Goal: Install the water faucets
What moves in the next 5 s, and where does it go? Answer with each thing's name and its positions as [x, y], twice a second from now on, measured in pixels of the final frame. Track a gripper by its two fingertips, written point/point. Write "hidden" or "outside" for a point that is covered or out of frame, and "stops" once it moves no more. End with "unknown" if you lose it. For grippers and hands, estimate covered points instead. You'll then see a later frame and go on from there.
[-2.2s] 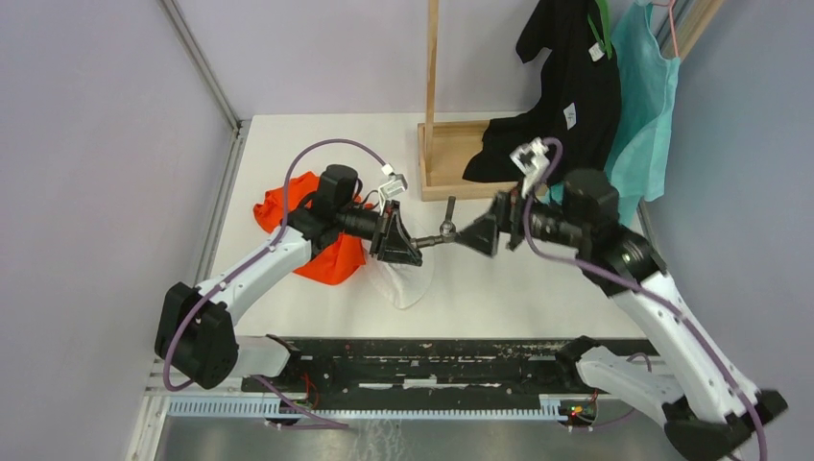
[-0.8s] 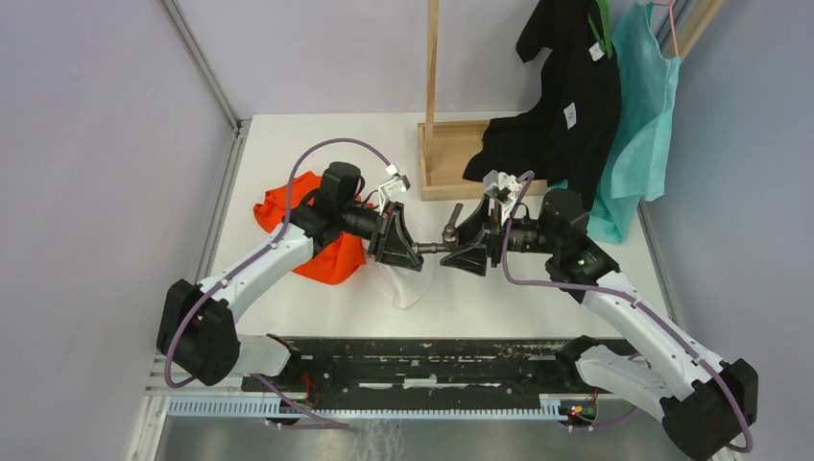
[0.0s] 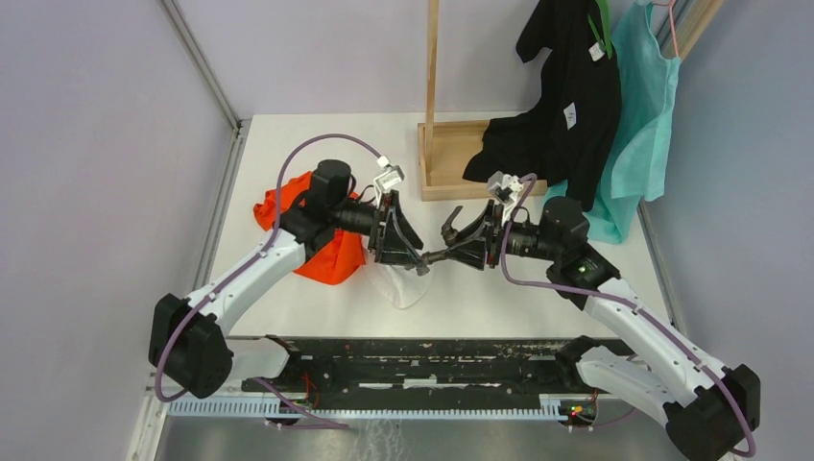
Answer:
metal faucet with lever handle and tee fitting: [445, 247] [444, 233] [439, 214] [434, 208] [432, 209] [431, 211] [430, 212] [429, 219] [417, 243] [395, 262] [398, 249]
robot's left gripper: [424, 246]/[424, 262] [394, 229]/[406, 241] [392, 220]/[397, 222] [404, 221]/[401, 221] [412, 220]/[410, 219] [413, 218]/[409, 219] [414, 222]/[409, 224] [413, 226]/[413, 226] [409, 224]/[410, 226] [411, 221]/[412, 220] [400, 201]/[402, 196]
robot's right gripper: [443, 250]/[446, 242] [444, 234]/[448, 229] [451, 207]/[455, 204] [440, 200]/[442, 198] [435, 205]/[436, 202] [433, 205]/[434, 203] [433, 205]/[434, 203] [431, 204]/[433, 205] [440, 217]/[453, 231] [456, 243]/[476, 237] [444, 251]/[460, 260]

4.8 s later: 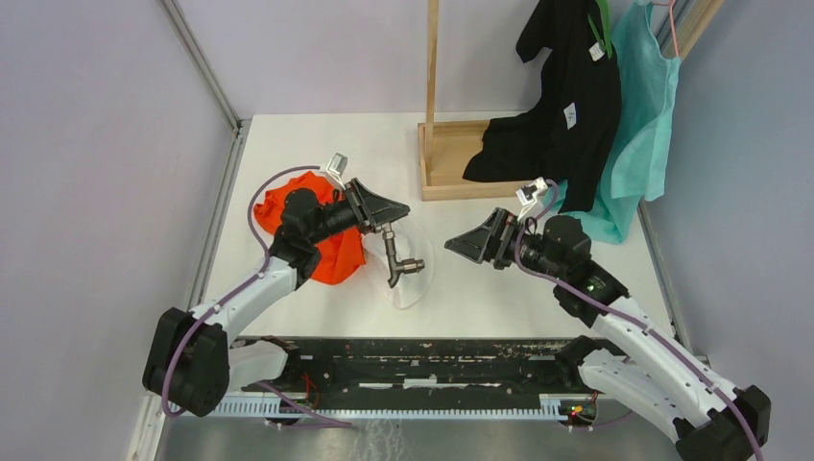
metal faucet with lever handle and tee fitting: [397, 255] [402, 237] [401, 234] [409, 229] [429, 218] [427, 229] [430, 226] [429, 225] [423, 232] [416, 241] [412, 243]
robot's left gripper: [406, 209]/[408, 206] [396, 193]/[398, 187] [394, 191]/[395, 185] [393, 198]/[395, 179] [401, 211]/[404, 193] [410, 218]/[412, 208] [410, 226]/[413, 222] [410, 226]/[411, 224] [412, 218]/[413, 216] [410, 208]/[411, 204] [404, 211]/[406, 205]
robot's right gripper: [447, 243]/[464, 247] [417, 251]/[430, 261] [395, 241]/[398, 245] [407, 234]/[408, 235] [431, 224]/[432, 225] [429, 237]/[430, 238] [432, 229]/[432, 232] [431, 226]/[431, 230] [437, 216]/[439, 240] [469, 253]/[493, 248] [450, 276]/[471, 243]

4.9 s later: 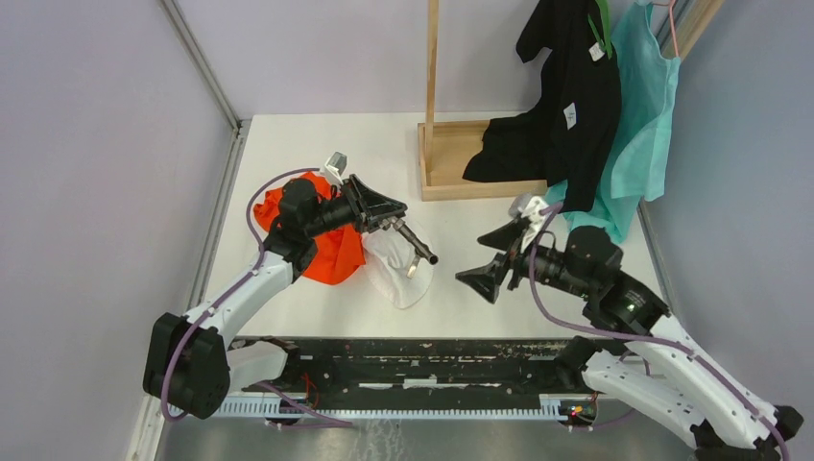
robot's left gripper: [404, 210]/[406, 205] [403, 211]/[405, 206] [402, 212]/[405, 206] [402, 212]/[404, 206] [402, 211]/[404, 205] [400, 212]/[403, 206] [399, 215]/[401, 209] [403, 227]/[409, 213] [401, 235]/[409, 225] stops
robot's right gripper: [457, 270]/[477, 238] [432, 261]/[457, 231] [430, 258]/[456, 228] [433, 263]/[458, 233] [416, 260]/[431, 241] [410, 251]/[423, 237] [410, 248]/[415, 243] [423, 254]/[428, 248] stops

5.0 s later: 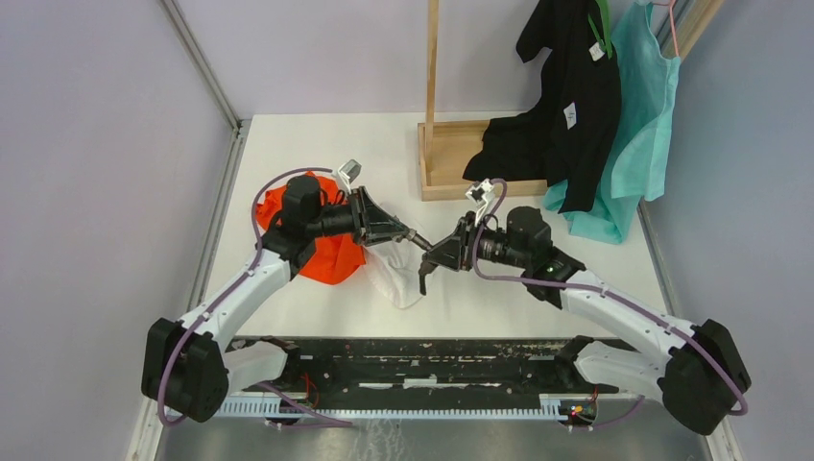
metal faucet with lever handle and tee fitting: [420, 251] [412, 240] [414, 235] [411, 230] [408, 225] [408, 225] [407, 223] [403, 219] stops
robot's left gripper: [405, 232]/[407, 229] [398, 214]/[399, 209] [394, 211]/[395, 205] [390, 204]/[390, 198] [388, 203]/[387, 197] [388, 207]/[388, 201] [381, 204]/[381, 198] stops
robot's right gripper: [425, 252]/[428, 249] [415, 234]/[416, 242] [427, 227]/[437, 234] [411, 247]/[425, 241] [407, 235]/[409, 235] [410, 234]/[409, 241] [430, 229]/[423, 251] [453, 252]/[476, 230] [438, 262]/[450, 231] [419, 237]/[430, 214] [412, 227]/[417, 216]

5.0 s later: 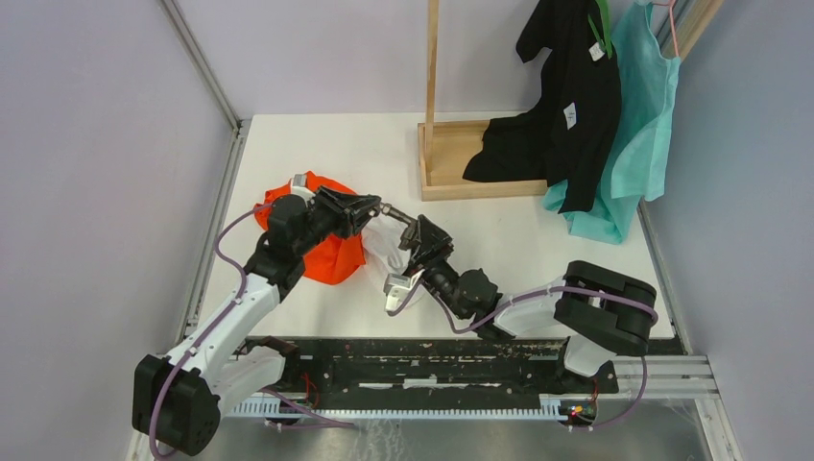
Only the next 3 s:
metal faucet with lever handle and tee fitting: [401, 220] [399, 224] [410, 231] [424, 234] [463, 244] [482, 265] [486, 256]
robot's left gripper: [378, 204]/[378, 197] [377, 208]/[378, 200] [383, 215]/[383, 208] [409, 219]/[414, 203] [423, 211]/[435, 195] [391, 213]/[415, 201] [348, 206]/[377, 197]
robot's right gripper: [412, 226]/[417, 216] [413, 227]/[415, 223] [416, 248]/[419, 242] [436, 255]/[439, 250] [473, 263]/[478, 259] [476, 265]/[509, 258] [507, 224]/[552, 225]

